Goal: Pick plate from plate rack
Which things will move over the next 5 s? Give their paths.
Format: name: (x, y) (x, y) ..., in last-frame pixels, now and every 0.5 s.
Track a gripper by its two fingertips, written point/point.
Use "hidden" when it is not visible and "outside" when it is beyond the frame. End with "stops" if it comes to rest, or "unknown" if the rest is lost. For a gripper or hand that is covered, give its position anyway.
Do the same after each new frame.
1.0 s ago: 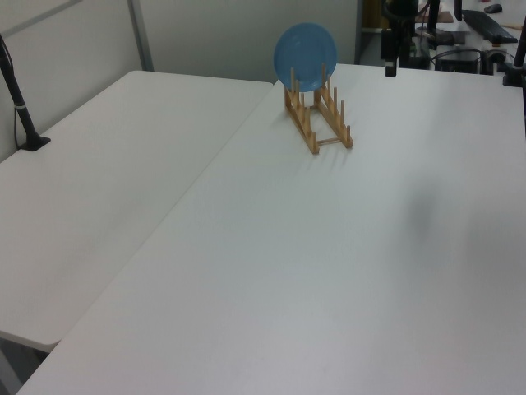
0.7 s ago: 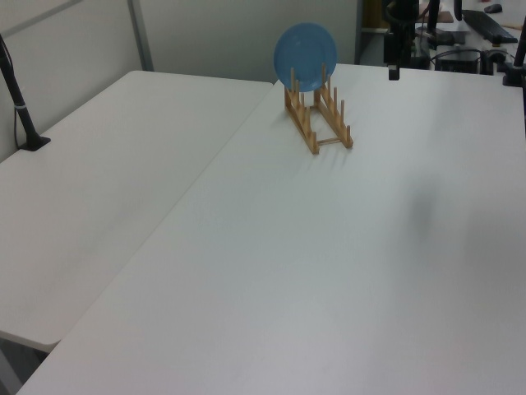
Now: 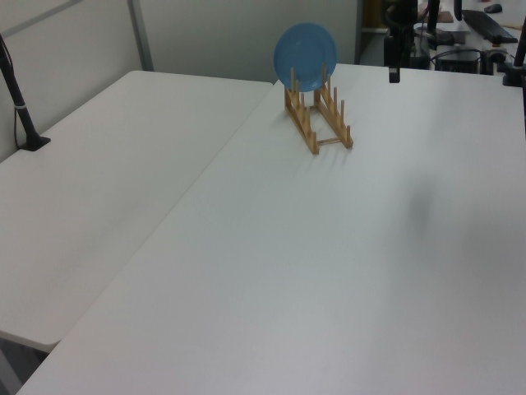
blue plate: (305, 57) (305, 57) (305, 57) (305, 57) (305, 57) (305, 57) (305, 57) (299, 54) (297, 25) (304, 2) (342, 71)
gripper: (405, 67)/(395, 83) (378, 40)/(369, 56) (351, 27)/(340, 46) (343, 14)/(329, 32) (340, 20)/(330, 34) (334, 24)/(324, 37) (327, 33)/(318, 44) (321, 34)/(320, 35) (322, 2)/(321, 3) outside (369, 62)/(368, 62)

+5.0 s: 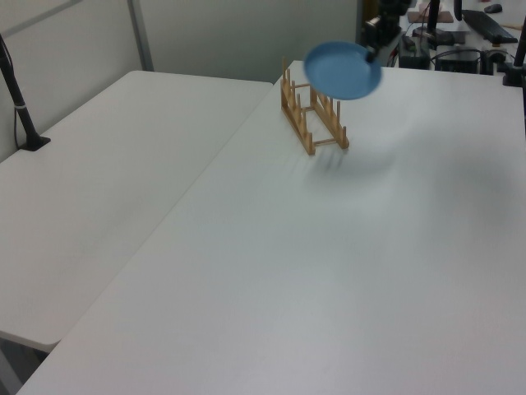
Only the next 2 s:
blue plate: (342, 71) (392, 128) (381, 182) (382, 191) (382, 191)
gripper: (369, 62)/(368, 62) (406, 113)/(405, 113) (384, 170)/(384, 171) (387, 172)/(387, 174) (386, 130)/(381, 143)

